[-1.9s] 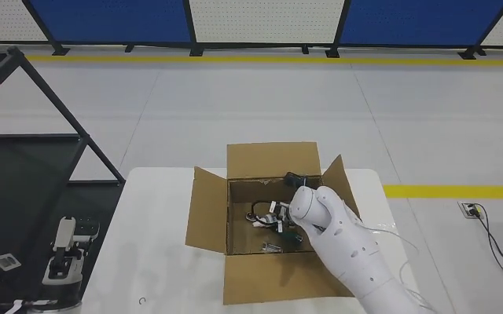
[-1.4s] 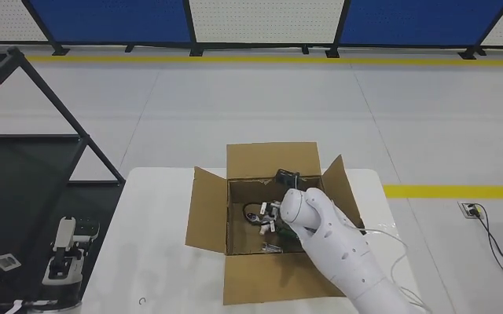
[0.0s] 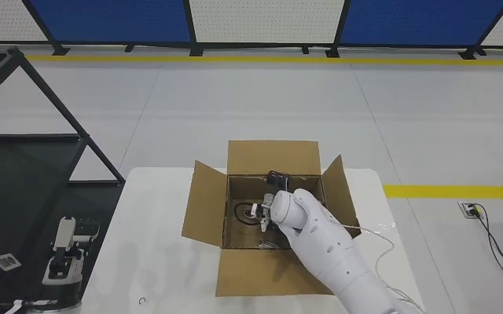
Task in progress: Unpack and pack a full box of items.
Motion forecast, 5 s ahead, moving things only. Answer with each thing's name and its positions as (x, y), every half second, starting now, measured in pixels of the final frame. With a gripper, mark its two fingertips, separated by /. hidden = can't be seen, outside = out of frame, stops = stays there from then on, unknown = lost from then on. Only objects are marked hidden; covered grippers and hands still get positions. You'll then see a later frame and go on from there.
white plastic bottle: (266, 212) (268, 214) (273, 217) (299, 219) (361, 234) (402, 260) (388, 266) (381, 268) (375, 268) (370, 268) (370, 268)
robot's right gripper: (262, 210)/(270, 213) (261, 214)/(270, 216) (267, 219)/(275, 218) (278, 220)/(286, 218) (371, 226)/(376, 225) (389, 256)/(394, 259) (379, 266)/(386, 270) (371, 265)/(378, 269) (367, 265)/(381, 271) (367, 261)/(386, 268) (370, 243)/(403, 243)

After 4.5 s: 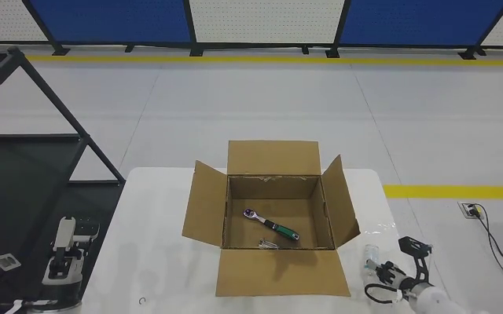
robot's left gripper: (84, 220)/(66, 220) (84, 220)/(66, 220) (84, 220)/(66, 220) (84, 220)/(66, 220) (83, 222)/(65, 224) (76, 228)/(53, 234) (79, 227)/(56, 234) (82, 231)/(59, 238) (79, 234)/(55, 242) (78, 235)/(54, 243) (74, 236)/(48, 244)
robot's right gripper: (367, 261)/(386, 268) (370, 243)/(403, 243) (333, 255)/(372, 224) (321, 262)/(358, 222) (253, 235)/(288, 188) (237, 219)/(271, 184) (238, 222)/(272, 187) (254, 228)/(279, 202) (258, 228)/(274, 213) (262, 228)/(274, 216) (263, 230)/(272, 220)

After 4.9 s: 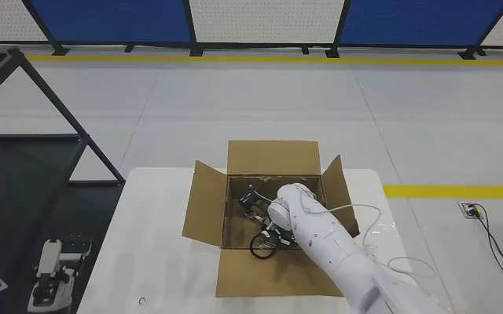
green-handled ratchet wrench: (272, 225) (271, 218) (269, 211) (268, 204) (284, 200) (301, 197) (317, 193) (333, 189) (350, 186) (366, 182) (378, 212)
robot's left gripper: (75, 235)/(50, 243) (69, 238)/(41, 246) (65, 239)/(36, 248) (72, 236)/(45, 246) (79, 235)/(55, 244) (83, 234)/(61, 244) (88, 235)/(67, 242) (112, 229)/(97, 235) (116, 228)/(103, 233) (128, 226)/(118, 231) (142, 218)/(136, 222)
robot's right gripper: (263, 229)/(273, 219) (263, 231)/(272, 222) (267, 221)/(268, 221) (262, 206)/(262, 206) (248, 196)/(248, 195) (245, 195)/(246, 193) (248, 179)/(249, 178) (302, 188)/(302, 187) (320, 191)/(320, 189) (359, 182)/(360, 181) (396, 221)/(396, 221)

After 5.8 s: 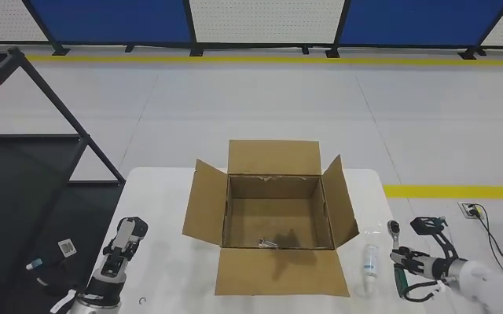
green-handled ratchet wrench: (398, 259) (396, 268) (395, 276) stops
robot's left gripper: (135, 219)/(128, 222) (135, 219)/(128, 222) (135, 219)/(128, 222) (135, 219)/(128, 222) (135, 219)/(128, 222) (135, 219)/(128, 222) (135, 219)/(128, 222) (134, 219)/(126, 221) (103, 221)/(85, 223) stops
robot's right gripper: (395, 255)/(396, 255) (395, 271)/(396, 271) (393, 273)/(394, 273) (385, 269)/(405, 271) (394, 245)/(428, 244) (393, 247)/(437, 245) (387, 237)/(431, 227) (368, 232)/(418, 198) (313, 227)/(361, 186) (316, 225)/(364, 185) (284, 194)/(335, 159)

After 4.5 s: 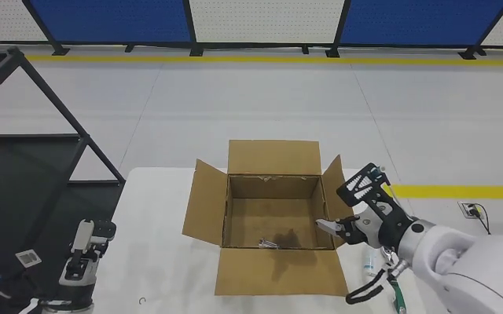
round metal part: (268, 246) (268, 246) (268, 246) (268, 244) (268, 240) (268, 236) (268, 233) (268, 229) (268, 226) (268, 222) (268, 218)
robot's right gripper: (316, 225)/(364, 185) (288, 195)/(340, 161) (254, 191)/(299, 156) (254, 200)/(294, 164) (248, 228)/(286, 199) (243, 231)/(283, 207) (247, 238)/(285, 218) (253, 245)/(278, 232) (253, 244)/(272, 236) (262, 243)/(266, 242) (261, 232)/(262, 231)

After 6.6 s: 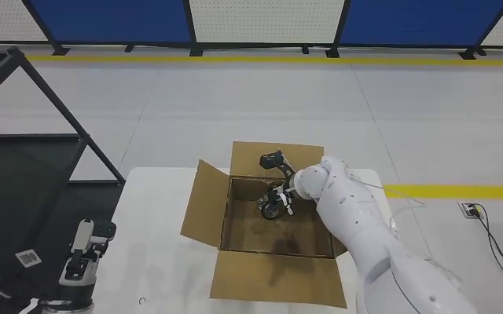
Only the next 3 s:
round metal part: (268, 206) (268, 202) (267, 199) (266, 198) (266, 198) (266, 198) (261, 192)
robot's right gripper: (266, 198)/(266, 197) (266, 192)/(266, 191) (266, 190)/(267, 190) (265, 190)/(265, 190) (265, 190)/(265, 190) (265, 190)/(265, 190) (261, 182)/(262, 181)

